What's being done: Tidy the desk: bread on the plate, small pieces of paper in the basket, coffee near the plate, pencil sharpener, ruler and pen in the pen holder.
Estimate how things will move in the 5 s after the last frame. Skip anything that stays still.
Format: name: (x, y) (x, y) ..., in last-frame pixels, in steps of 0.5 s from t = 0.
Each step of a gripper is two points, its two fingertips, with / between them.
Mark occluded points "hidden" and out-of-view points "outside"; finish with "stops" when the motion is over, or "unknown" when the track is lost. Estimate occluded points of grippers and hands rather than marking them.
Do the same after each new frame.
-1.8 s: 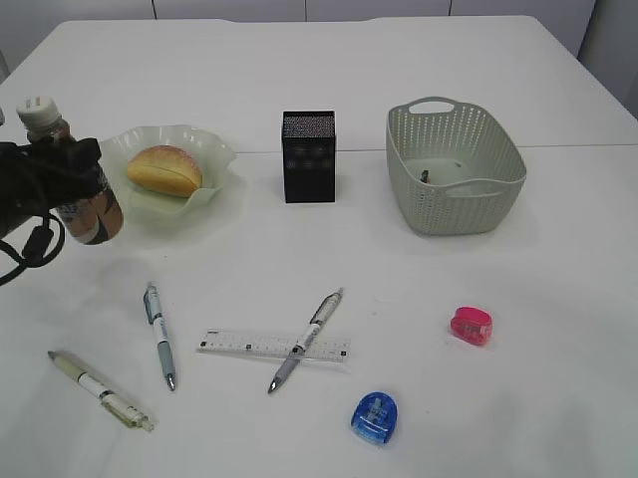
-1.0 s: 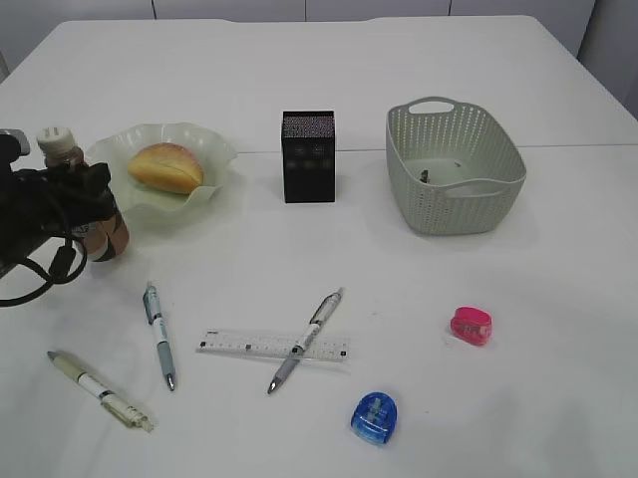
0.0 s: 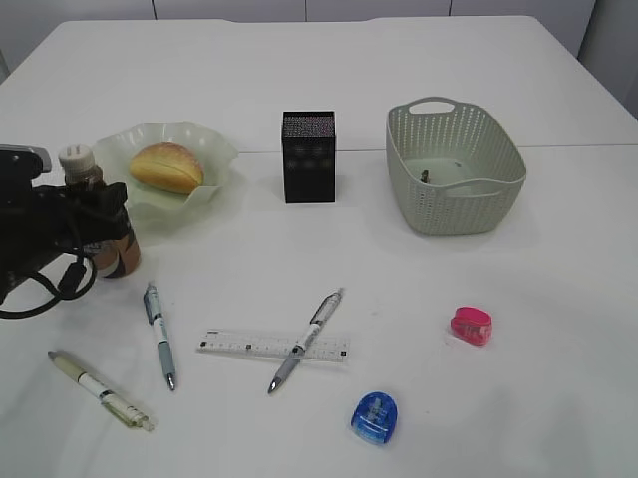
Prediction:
robot's left gripper: (98, 188)/(121, 189) (94, 187)/(130, 190) (90, 174)/(127, 178) (74, 142)/(113, 147) (35, 116)/(79, 122) outside outside outside outside stops
robot's right gripper: outside outside outside outside outside outside (558, 234)/(612, 205) (488, 311)/(520, 279) (467, 321)/(489, 286) (466, 335)/(485, 299) (454, 341)/(469, 302)

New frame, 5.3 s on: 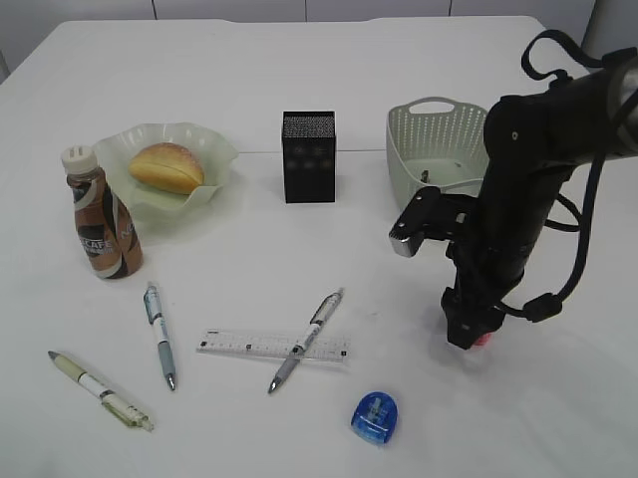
pink pencil sharpener: (471, 326) hidden hidden (476, 327) (458, 270) (412, 178) hidden hidden hidden hidden hidden
robot's right gripper: (460, 344)/(473, 304) (463, 350)/(475, 310) (464, 355)/(475, 317) (466, 339)/(471, 328) (451, 277)/(465, 273) (392, 178)/(407, 176) (352, 69)/(366, 68) (323, 90)/(335, 88) (311, 90)/(323, 88) (309, 95)/(321, 92) (303, 95)/(325, 90)

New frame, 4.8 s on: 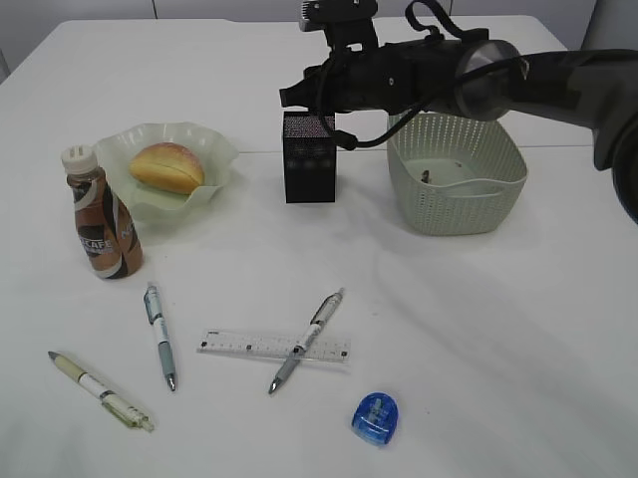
robot's right gripper: (304, 95)/(325, 91) (304, 97)/(326, 92) (319, 74)/(344, 69) (337, 46)/(365, 44) (414, 113)/(462, 118) (454, 213)/(515, 220) (426, 273)/(489, 290) (355, 378)/(412, 397) (362, 384)/(419, 402) (360, 360)/(413, 378) (348, 401)/(400, 423)

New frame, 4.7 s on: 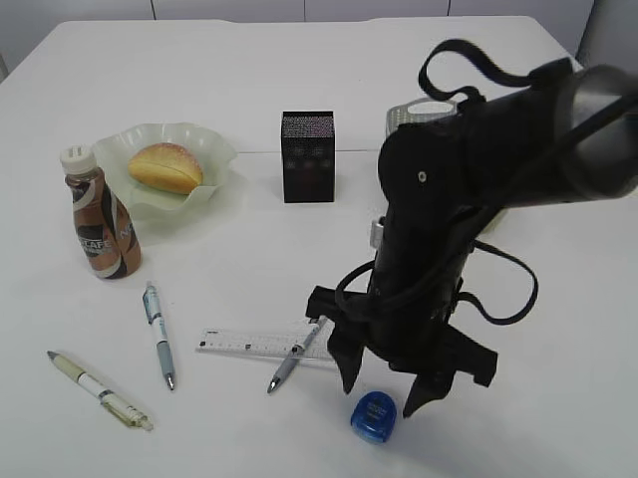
blue pencil sharpener: (374, 417) (374, 417) (372, 417) (371, 416) (371, 416) (371, 416) (371, 416) (371, 416) (376, 415) (371, 393) (390, 389)
robot's right gripper: (351, 390)/(405, 412) (344, 399)/(395, 421) (343, 401)/(394, 423) (344, 407)/(394, 428) (342, 403)/(392, 425) (345, 408)/(396, 430) (345, 416)/(395, 438) (350, 418)/(389, 435) (356, 423)/(391, 431) (350, 404)/(385, 400) (368, 406)/(396, 389)

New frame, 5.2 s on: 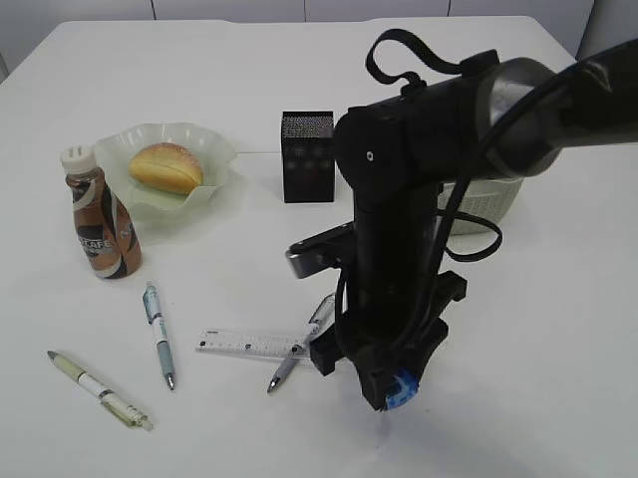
blue pencil sharpener: (398, 387) (403, 325) (348, 205) hidden hidden (312, 31) (300, 54) (299, 71) (303, 74) stops
robot's right gripper: (377, 402)/(405, 384) (384, 334)/(412, 315) (340, 204)/(367, 188) (308, 96)/(338, 82) (331, 38)/(361, 30) (306, 48)/(331, 41) (298, 69)/(320, 62) (296, 84)/(317, 78) (300, 86)/(321, 80) stops

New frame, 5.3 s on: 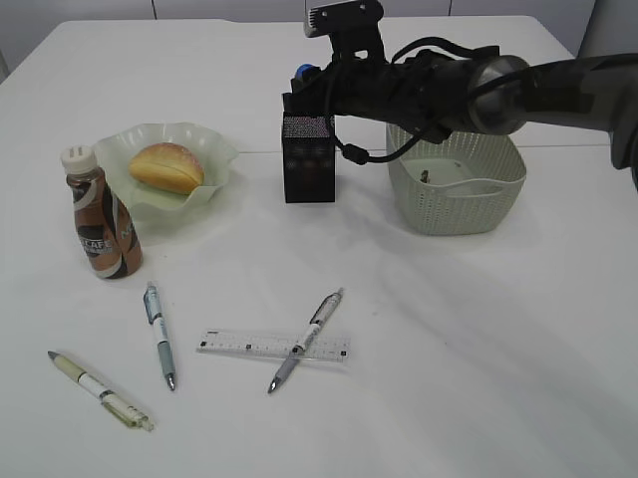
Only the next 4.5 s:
robot's right gripper: (301, 88)/(325, 82) (298, 87)/(327, 81) (323, 88)/(353, 83) (342, 115)/(370, 108) (375, 171)/(402, 157) (308, 197)/(331, 182) (246, 243)/(271, 215) (270, 299)/(286, 265) (269, 337)/(284, 303) (252, 332)/(265, 298)

